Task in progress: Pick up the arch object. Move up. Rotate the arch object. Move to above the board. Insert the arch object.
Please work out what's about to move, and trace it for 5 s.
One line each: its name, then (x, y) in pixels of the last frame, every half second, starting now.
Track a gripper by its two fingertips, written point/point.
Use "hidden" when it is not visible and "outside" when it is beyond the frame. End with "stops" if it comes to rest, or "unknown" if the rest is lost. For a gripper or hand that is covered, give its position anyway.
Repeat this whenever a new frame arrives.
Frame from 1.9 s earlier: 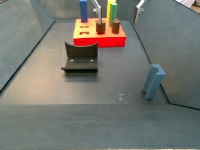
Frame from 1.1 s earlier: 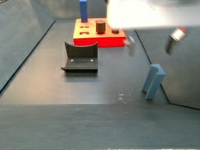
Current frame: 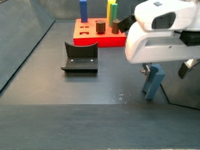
light blue arch block: (153, 81) (153, 81) (159, 81) (157, 81) (158, 77) (159, 65) (145, 38) (131, 10) (130, 14) (127, 33) (125, 47)
gripper: (147, 79)/(178, 77) (145, 81)/(174, 79) (153, 80)/(166, 79) (150, 80)/(163, 79) (150, 77)/(164, 76) (155, 66)/(170, 65) (137, 36)/(151, 36) (126, 6)/(139, 6) (124, 11)/(137, 11) (122, 30)/(133, 30) (120, 44)/(130, 44)

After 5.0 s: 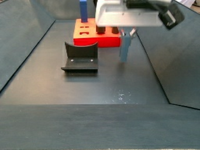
light blue arch block: (125, 47) (124, 51) (124, 51) (124, 51) (124, 51) (124, 51) (124, 51) (124, 51) (124, 51) (124, 51) (127, 48)
gripper: (120, 44)/(130, 44) (119, 49)/(129, 49) (113, 45)/(136, 45) (115, 31)/(140, 31) (115, 29)/(140, 33) (117, 28)/(139, 35) (120, 27)/(136, 37) (123, 26)/(132, 37) (125, 28)/(130, 39) (124, 41)/(128, 53) (125, 47)/(127, 53)

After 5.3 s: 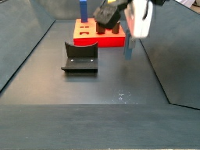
light blue arch block: (129, 44) (137, 28) (145, 12) (150, 1) hidden hidden hidden hidden hidden hidden (97, 0)
gripper: (129, 41)/(131, 47) (137, 26)/(139, 31) (145, 7)/(148, 12) outside outside outside outside outside outside outside outside

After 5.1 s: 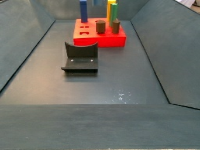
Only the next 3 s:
light blue arch block: (97, 0) (91, 1) (85, 8) (83, 16) (83, 22) (85, 27) (87, 31)
gripper: outside outside (80, 7)/(89, 7) (78, 18)/(86, 19) (78, 20)/(87, 20) (83, 28)/(91, 28) (83, 32)/(91, 31)

